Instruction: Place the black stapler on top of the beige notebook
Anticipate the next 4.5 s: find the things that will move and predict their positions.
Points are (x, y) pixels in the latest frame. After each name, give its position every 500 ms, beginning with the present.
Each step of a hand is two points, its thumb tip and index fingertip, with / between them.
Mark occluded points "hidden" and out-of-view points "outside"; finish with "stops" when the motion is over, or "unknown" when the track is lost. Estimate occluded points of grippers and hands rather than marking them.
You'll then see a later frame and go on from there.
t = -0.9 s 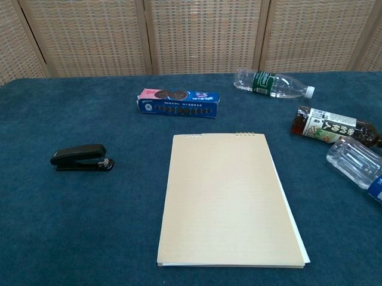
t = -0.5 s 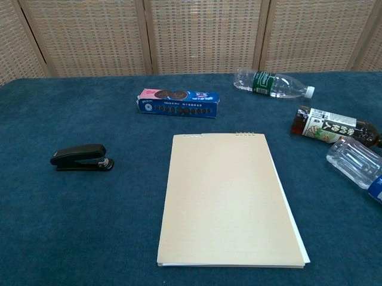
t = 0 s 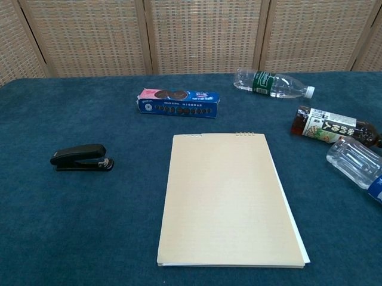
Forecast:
black stapler: (82, 158) (82, 158) (82, 158) (82, 158) (83, 158) (109, 146) (172, 148) (222, 167) (223, 179) (220, 181)
silver five-fingered robot hand: outside outside (59, 156)/(73, 119) (81, 170)/(93, 139) (93, 164)/(100, 147) (124, 146)/(126, 135) (191, 149)/(192, 136) (243, 170)/(243, 159) (244, 176)/(261, 143) (192, 150)/(217, 87)

